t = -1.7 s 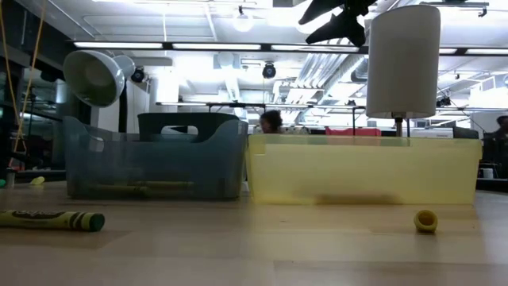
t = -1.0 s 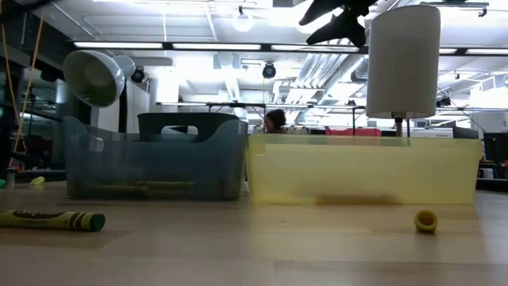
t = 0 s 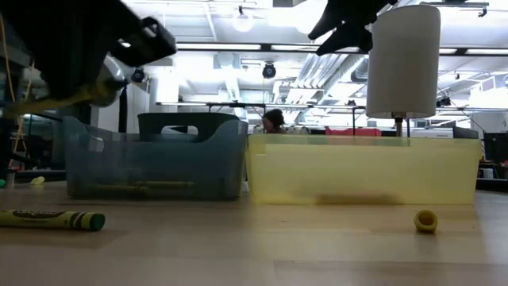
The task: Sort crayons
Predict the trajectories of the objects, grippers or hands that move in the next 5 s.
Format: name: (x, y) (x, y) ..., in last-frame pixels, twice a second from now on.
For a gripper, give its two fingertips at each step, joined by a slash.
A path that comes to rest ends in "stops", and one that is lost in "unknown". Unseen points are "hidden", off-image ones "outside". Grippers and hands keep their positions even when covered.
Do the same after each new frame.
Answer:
green crayon: (40, 220) (45, 220) (55, 218) (82, 212) (110, 206) (123, 202) (81, 207) (38, 211) (11, 218) stops
green crayon: (62, 99) (46, 159) (33, 208) (31, 214) (29, 219) (28, 224) (28, 224) (28, 224) (24, 227) (22, 229) (21, 230)
robot's left gripper: (67, 96)/(67, 96) outside (40, 195)/(37, 195) (56, 191)/(26, 194) (131, 143)/(130, 143) (151, 181)/(151, 181) (136, 197)/(136, 197) (68, 197)/(68, 197) (31, 203)/(31, 203) (47, 161)/(47, 161) (96, 45)/(96, 45)
robot's right gripper: (311, 40)/(317, 54) (312, 41)/(318, 55) (312, 41)/(318, 55) (312, 42)/(318, 55) (312, 41)/(318, 55) (312, 41)/(318, 55) (312, 41)/(318, 55) (312, 41)/(318, 55) (312, 41)/(318, 55) (312, 41)/(318, 55) outside/(398, 29)

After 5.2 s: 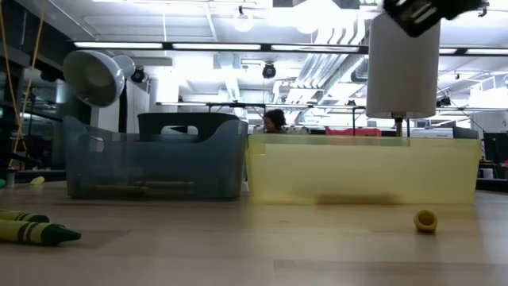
yellow marker cap: (425, 221) (425, 221) (423, 221) (379, 192) (280, 121) (200, 64) hidden hidden hidden hidden hidden
robot's right gripper: outside/(488, 5) (476, 143)/(387, 142) (451, 231)/(403, 221) (459, 256)/(427, 248) (377, 177)/(373, 177) (176, 67)/(176, 68) (19, 139)/(19, 139) (128, 85)/(128, 85) (350, 78)/(350, 78) (359, 43)/(359, 43) (356, 49)/(356, 49)

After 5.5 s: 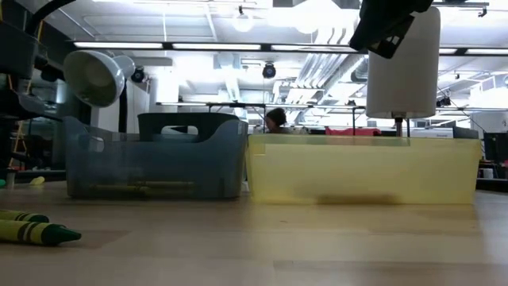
yellow marker cap: hidden hidden (78, 97) (85, 164) (66, 187) (47, 213) stops
robot's left gripper: outside outside (112, 99)/(110, 99) (74, 178)/(72, 178) (65, 180)/(44, 179) (61, 126)/(29, 118) outside outside outside outside outside
robot's right gripper: (356, 49)/(356, 49) (356, 49)/(356, 49) (353, 49)/(353, 49) (353, 49)/(353, 49) (353, 48)/(353, 48) (353, 49)/(353, 49) (350, 50)/(350, 50) (339, 56)/(339, 56) stops

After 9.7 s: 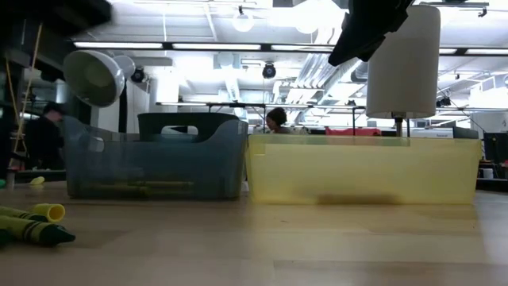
orange crayon: hidden hidden hidden hidden hidden (58, 27) (145, 13) (169, 28) (160, 87) (147, 154) (143, 186)
robot's left gripper: outside outside outside outside outside (119, 4)/(119, 4) outside outside (187, 63)/(187, 63) (176, 155)/(176, 155) (186, 164)/(182, 165)
robot's right gripper: (333, 65)/(333, 65) (332, 65)/(332, 65) (331, 66)/(331, 66) (331, 66)/(331, 66) (331, 66)/(331, 66) (332, 67)/(332, 67) (333, 67)/(333, 67) (331, 63)/(331, 63) (341, 51)/(341, 51) stops

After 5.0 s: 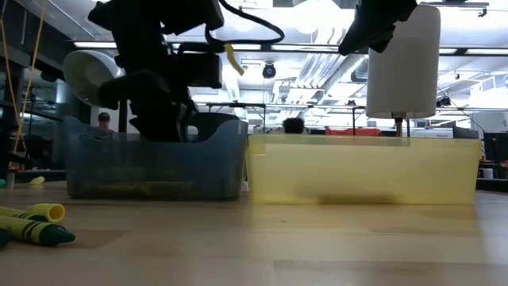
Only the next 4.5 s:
robot's left gripper: (186, 164)/(182, 165) (204, 47)/(205, 34) outside outside stops
robot's right gripper: (343, 54)/(343, 54) (324, 24)/(324, 24) (306, 8)/(306, 8) (382, 76)/(382, 76) (434, 144)/(442, 142) (417, 158)/(433, 154) (419, 169)/(431, 164) (427, 183)/(436, 176) (430, 189)/(436, 180) (431, 191)/(432, 186)

